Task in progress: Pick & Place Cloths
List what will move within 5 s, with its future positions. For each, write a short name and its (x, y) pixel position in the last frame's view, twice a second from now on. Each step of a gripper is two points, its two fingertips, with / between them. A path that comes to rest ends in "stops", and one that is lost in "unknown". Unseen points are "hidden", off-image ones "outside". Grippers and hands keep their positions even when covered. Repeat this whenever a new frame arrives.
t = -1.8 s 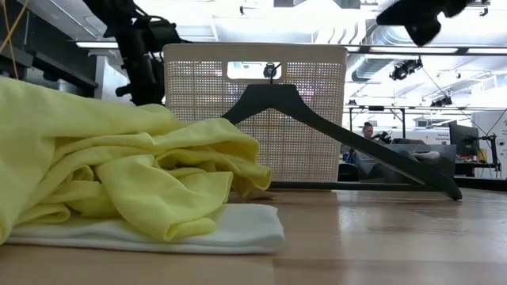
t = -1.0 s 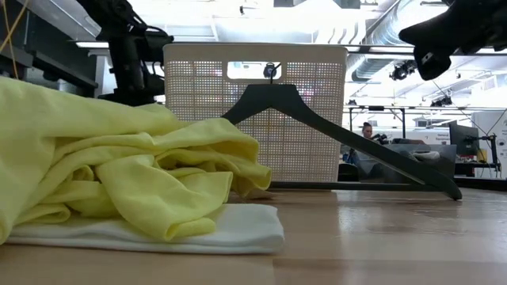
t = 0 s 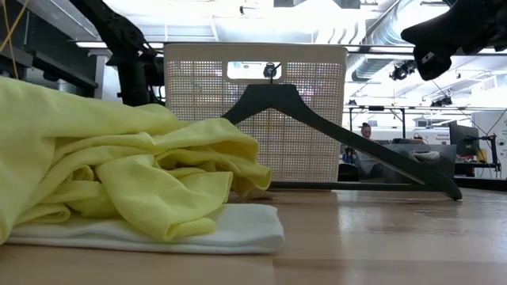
robot's left gripper: (140, 147)/(142, 148) (135, 151)/(137, 151) (135, 130)/(144, 130) (139, 102)/(153, 101) (138, 71)/(150, 67) (144, 26)/(148, 8) (151, 34)/(153, 15) (101, 53)/(95, 28) (72, 84)/(79, 71) (60, 116)/(63, 95) (81, 137)/(85, 113)

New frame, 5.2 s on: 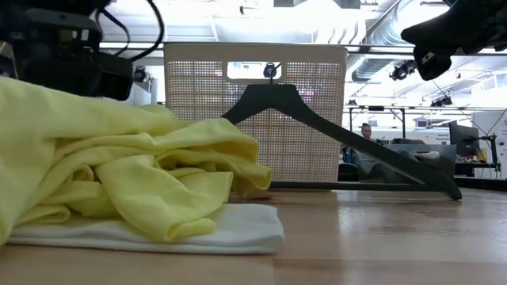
yellow cloth: (115, 160) (123, 162) (126, 162) (128, 162) (131, 164) (130, 158) (126, 146) (117, 94) (164, 50) (218, 14) (242, 22)
white cloth: (128, 211) (145, 217) (148, 219) (153, 223) (163, 229) (162, 228) (158, 225) (134, 213) (127, 209) stops
robot's left gripper: (86, 142)/(91, 117) (105, 133)/(104, 98) (119, 144)/(119, 109) (138, 137)/(141, 81) (136, 145)/(132, 78) (135, 135)/(132, 105) (130, 85)/(129, 78) outside outside outside outside

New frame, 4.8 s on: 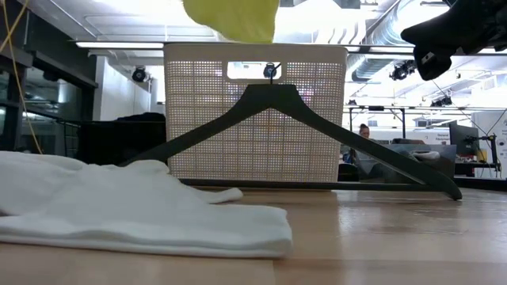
yellow cloth: (234, 8) (257, 49) (253, 99) (250, 133) (249, 138) (249, 141) (249, 141) (249, 141) (249, 141) (237, 134) (252, 139)
white cloth: (127, 209) (127, 209) (127, 209) (127, 209) (127, 209) (127, 209) (127, 209) (127, 209) (127, 209) (139, 227) (141, 230)
black clothes hanger: (276, 141) (276, 141) (276, 141) (276, 141) (276, 141) (276, 141) (276, 141) (276, 141) (276, 141) (278, 134) (281, 150)
white mesh basket: (255, 115) (255, 115) (255, 115) (255, 115) (255, 115) (255, 115) (255, 115) (255, 115) (255, 115) (250, 103) (266, 114)
robot's left gripper: outside outside (250, 41)/(252, 41) (247, 90)/(248, 90) (242, 127)/(243, 126) (237, 121)/(242, 119) (235, 65)/(240, 56) (229, 45)/(225, 36) (202, 31)/(175, 7) (165, 59)/(114, 38) (204, 61)/(185, 69)

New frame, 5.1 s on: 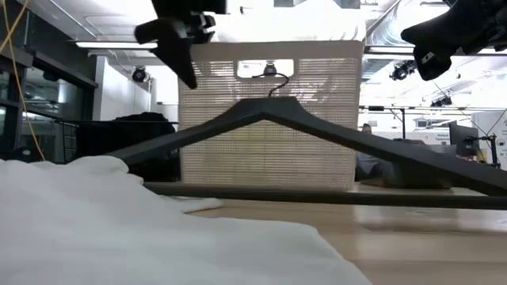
white cloth: (141, 231) (141, 231) (138, 232) (138, 232) (138, 232) (138, 232) (136, 233) (135, 233) (133, 234) (114, 194) (140, 109)
black clothes hanger: (282, 154) (285, 158) (297, 208) (297, 208) (297, 208) (297, 208) (297, 208) (297, 209) (297, 209) (286, 211) (267, 215)
robot's left gripper: (209, 62)/(195, 71) (216, 67)/(206, 74) (215, 59)/(205, 66) (204, 22)/(196, 16) outside (110, 63)/(34, 17) (110, 78)/(20, 38) (95, 127)/outside (68, 171)/outside outside outside

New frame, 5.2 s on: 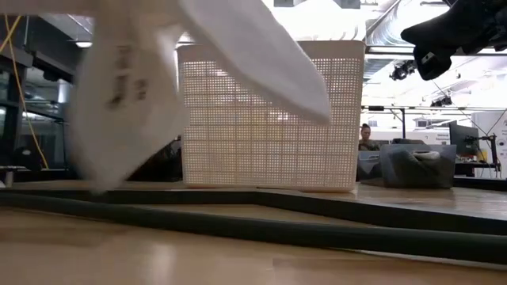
white cloth: (162, 63) (172, 46) (182, 29) (174, 45) (154, 84) (133, 123) (137, 139) (140, 146) (143, 147) hidden hidden
black wire basket: (122, 150) (122, 150) (122, 150) (122, 150) (122, 150) (122, 150) (122, 150) (126, 150) (133, 150) stops
robot's left gripper: outside outside outside (168, 15)/(169, 15) (146, 49)/(147, 50) (128, 93)/(129, 94) (118, 135)/(119, 135) (119, 149)/(120, 149) (123, 145)/(132, 145) (129, 113)/(145, 111) (138, 83)/(148, 80)

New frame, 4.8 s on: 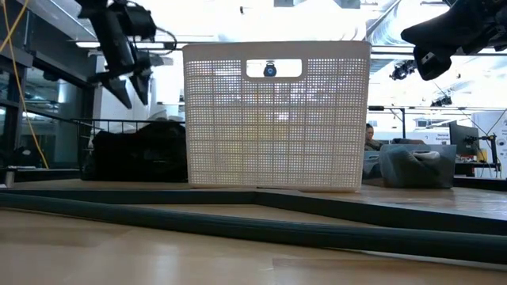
robot's left gripper: (131, 96)/(146, 92) (147, 67)/(148, 67) (133, 52)/(133, 52) (95, 50)/(95, 50) (36, 76)/(36, 76) outside outside outside outside outside outside

